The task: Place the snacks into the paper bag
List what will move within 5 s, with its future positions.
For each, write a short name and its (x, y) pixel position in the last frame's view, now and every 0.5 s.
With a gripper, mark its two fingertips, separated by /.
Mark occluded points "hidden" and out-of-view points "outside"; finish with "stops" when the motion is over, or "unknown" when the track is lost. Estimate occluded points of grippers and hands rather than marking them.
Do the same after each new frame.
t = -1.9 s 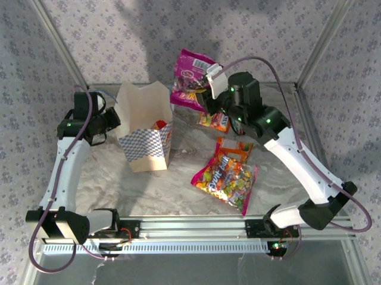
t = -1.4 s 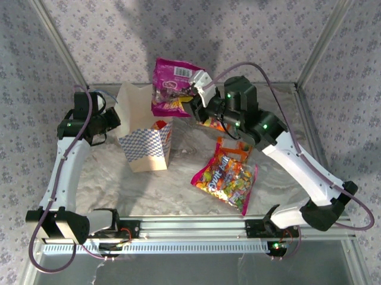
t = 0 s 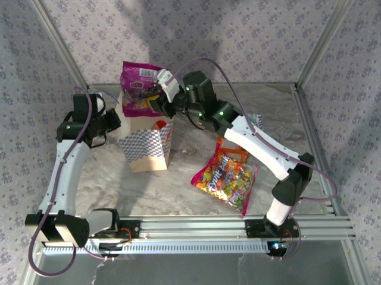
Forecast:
purple snack bag: (145, 90) (145, 95) (145, 101) (145, 104) (144, 108) (142, 117) (140, 125) stops
robot's right gripper: (149, 99)/(152, 95) (147, 99)/(150, 95) (147, 104)/(151, 101) (151, 111)/(154, 107) (151, 113)/(154, 110) (148, 109)/(154, 102) (157, 106)/(167, 97) (205, 102)/(222, 96) (230, 127)/(251, 127) (222, 149)/(238, 147) (216, 162)/(231, 158)

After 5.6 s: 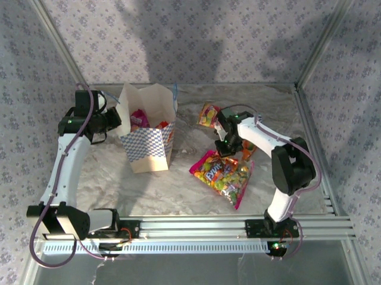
colorful fruit ball candy bag: (224, 176) (220, 165) (209, 160) (203, 158) (203, 158) (203, 157) (201, 156) (199, 156) (198, 151) (201, 149) (208, 148)
robot's right gripper: (223, 157)/(223, 157) (222, 142)/(222, 142) (207, 143)/(207, 143) (202, 134)/(213, 137) (216, 147)/(236, 152) (211, 157)/(228, 163) (207, 161)/(223, 166) (204, 161)/(219, 166) (205, 158)/(213, 160) (211, 155)/(216, 156) (216, 144)/(220, 144)

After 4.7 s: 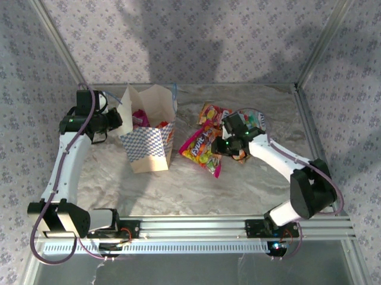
colorful fruit ball candy bag: (204, 149) (211, 147) (216, 141) (216, 131) (215, 119) (215, 113) (214, 97) (202, 85) (177, 83) (155, 86) (146, 87)
robot's right gripper: (213, 150)/(218, 151) (217, 142)/(221, 142) (220, 136)/(223, 136) (222, 128)/(225, 128) (219, 118)/(221, 118) (220, 115)/(223, 114) (223, 103)/(226, 101) (215, 90)/(217, 88) (181, 90)/(184, 89) (162, 88)/(165, 87) (151, 92)/(153, 91)

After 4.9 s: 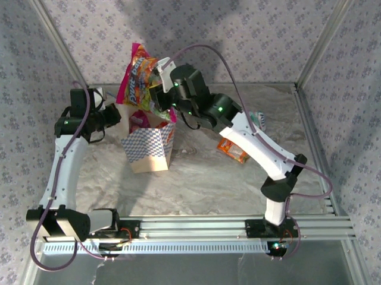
colorful fruit ball candy bag: (146, 84) (149, 92) (155, 101) (155, 108) (151, 113) (152, 116) (152, 119) (155, 119) (151, 116) stops
robot's right gripper: (152, 88)/(154, 87) (153, 96)/(155, 95) (158, 99)/(160, 98) (158, 104)/(160, 103) (154, 108)/(157, 107) (155, 111)/(157, 110) (153, 116)/(155, 115) (157, 113)/(159, 113) (152, 111)/(154, 111) (154, 104)/(156, 104) (152, 102)/(154, 103)

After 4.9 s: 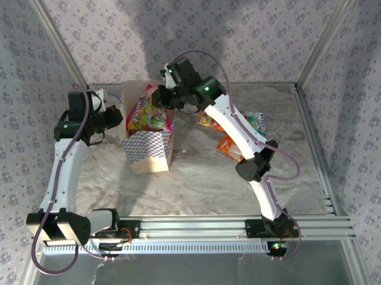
purple snack bag: hidden (139, 128) (139, 128) (139, 128) (139, 128) (140, 129) (146, 129) (145, 131) (146, 137) (145, 136) (144, 134)
colorful fruit ball candy bag: (151, 113) (154, 125) (154, 125) (154, 125) (153, 125) (154, 124) (161, 126) (159, 128) (161, 134) stops
checkered paper bag: (148, 127) (151, 128) (151, 128) (151, 128) (151, 128) (151, 128) (158, 129) (155, 130) (156, 138) (157, 136) (157, 134)
robot's left gripper: (120, 116)/(121, 115) (121, 116)/(121, 116) (119, 116)/(119, 116) (118, 116)/(119, 116) (119, 115)/(119, 115) (122, 117)/(122, 117) (118, 114)/(124, 112) (119, 104)/(119, 104) (121, 114)/(121, 114) (119, 102)/(119, 102) (120, 106)/(121, 106)
robot's right gripper: (152, 102)/(154, 102) (140, 92)/(149, 94) (166, 92)/(176, 91) (175, 96)/(189, 95) (173, 94)/(173, 94) (169, 86)/(170, 86) (171, 96)/(171, 96) (175, 94)/(175, 94) (186, 105)/(186, 105) (181, 80)/(181, 80) (185, 100)/(185, 100)

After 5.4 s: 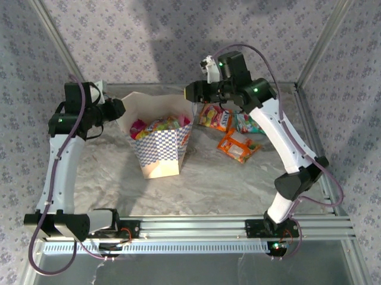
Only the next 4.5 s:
robot's right gripper: (185, 94)/(193, 94) (222, 104)/(238, 105) (244, 130)/(261, 138) (249, 143)/(265, 153) (245, 145)/(260, 156) (242, 141)/(255, 150) (243, 141)/(249, 146) (245, 143)/(246, 144) (247, 140)/(248, 141) (248, 137)/(249, 138)

